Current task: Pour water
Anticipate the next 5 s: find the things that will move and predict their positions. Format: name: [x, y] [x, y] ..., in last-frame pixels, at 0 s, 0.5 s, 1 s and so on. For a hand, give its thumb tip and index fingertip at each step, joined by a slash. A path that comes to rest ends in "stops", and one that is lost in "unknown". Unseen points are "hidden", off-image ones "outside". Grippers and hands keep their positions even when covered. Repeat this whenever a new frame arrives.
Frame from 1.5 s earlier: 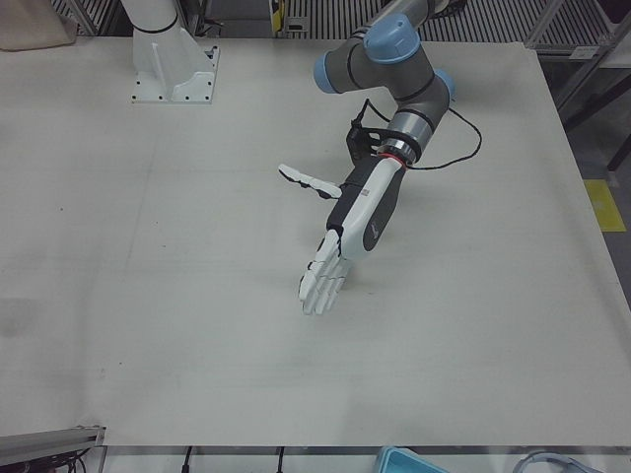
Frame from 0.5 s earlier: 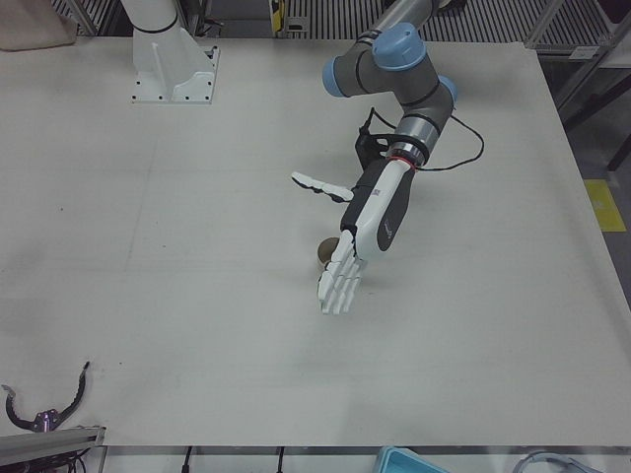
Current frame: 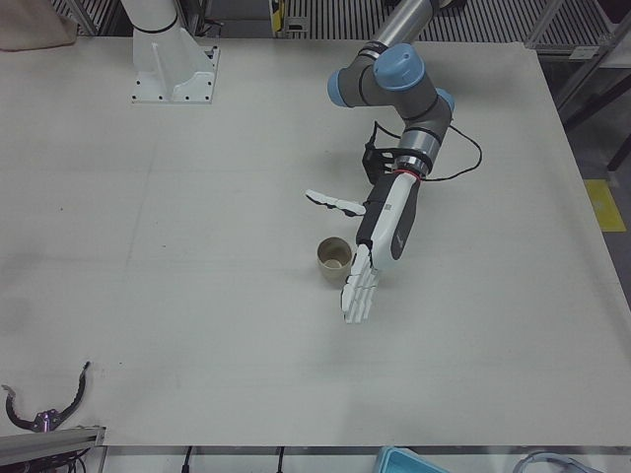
beige cup: [334, 258] [334, 258] [334, 258] [334, 258] [334, 258] [334, 258] [332, 257] [330, 256] [334, 253] [323, 246] [314, 240]
white five-fingered robot hand: [307, 193]/[343, 308] [314, 199]/[346, 301] [321, 204]/[350, 294] [328, 210]/[353, 287] [325, 217]/[349, 293] [322, 223]/[344, 299] [318, 226]/[338, 302] [315, 226]/[329, 297] [318, 236]/[322, 270] [306, 231]/[309, 263] [296, 225]/[299, 257]

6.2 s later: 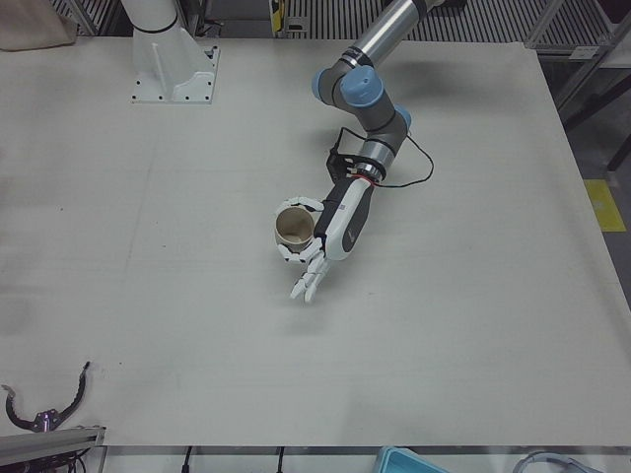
beige cup: [295, 229] [296, 229] [296, 229] [297, 229] [297, 229] [299, 229] [304, 229] [289, 228] [262, 226] [195, 218] [94, 203]
white five-fingered robot hand: [276, 213]/[279, 246] [277, 213]/[280, 246] [278, 213]/[281, 246] [278, 213]/[281, 246] [279, 213]/[282, 246] [280, 213]/[283, 246] [284, 214]/[288, 246] [270, 212]/[273, 246] [244, 209]/[245, 244] [182, 199]/[177, 237] [87, 184]/[72, 225]

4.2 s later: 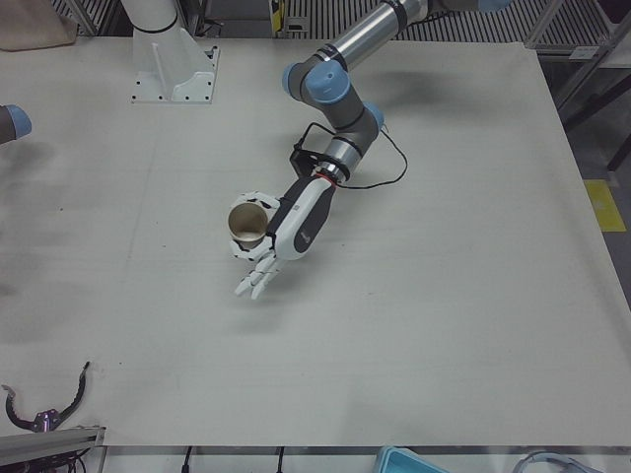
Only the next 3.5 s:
beige cup: [248, 226] [147, 211] [64, 198] [69, 195] [70, 196] [70, 197] [111, 215] [160, 236]
white five-fingered robot hand: [232, 207]/[232, 243] [137, 192]/[127, 232] [59, 179]/[42, 221] [64, 177]/[48, 219] [65, 177]/[47, 219] [65, 178]/[47, 219] [102, 195]/[89, 237] [145, 216]/[140, 259]

